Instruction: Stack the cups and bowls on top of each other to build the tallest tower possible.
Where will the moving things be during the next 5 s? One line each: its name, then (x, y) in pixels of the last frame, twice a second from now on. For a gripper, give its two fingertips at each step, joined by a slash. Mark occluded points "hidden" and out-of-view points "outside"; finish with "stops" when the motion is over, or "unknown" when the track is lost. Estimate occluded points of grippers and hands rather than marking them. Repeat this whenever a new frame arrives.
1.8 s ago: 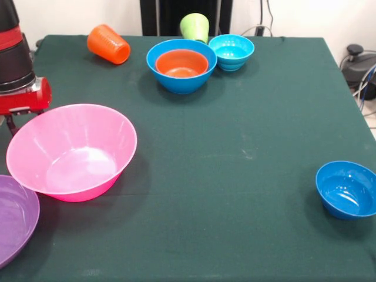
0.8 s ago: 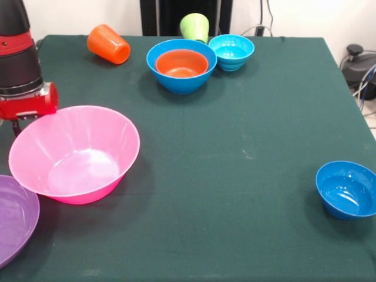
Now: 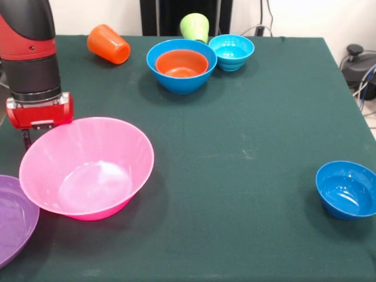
large pink bowl: (86, 168) (83, 164) (85, 165) (97, 166) (100, 167) (97, 166) (94, 172) (92, 175) stops
gripper: (65, 156)/(41, 159) (64, 154)/(41, 157) (65, 155)/(41, 157) (79, 157)/(56, 158) (80, 156)/(57, 155) (78, 154)/(55, 153) (89, 149)/(67, 147) (109, 134)/(89, 133) (106, 129)/(85, 128) (99, 100)/(78, 98) (50, 64)/(31, 60)

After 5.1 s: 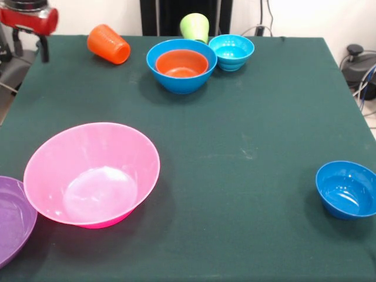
gripper: (43, 61)/(24, 56) (35, 58)/(17, 53) (47, 63)/(28, 59) (40, 66)/(20, 62) (30, 63)/(9, 59) (25, 62)/(4, 58) (18, 65)/outside (11, 82)/outside (17, 100)/outside (15, 103)/outside (8, 104)/outside

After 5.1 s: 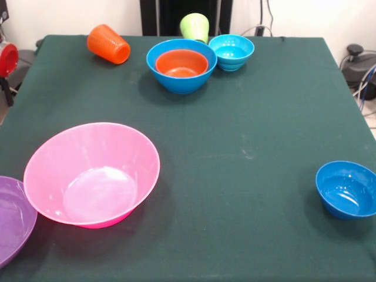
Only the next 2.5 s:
gripper: (6, 105)/outside (10, 141)/outside (36, 158)/(14, 155) (39, 164)/(18, 161) (32, 164)/(10, 161) (52, 165)/(30, 161)

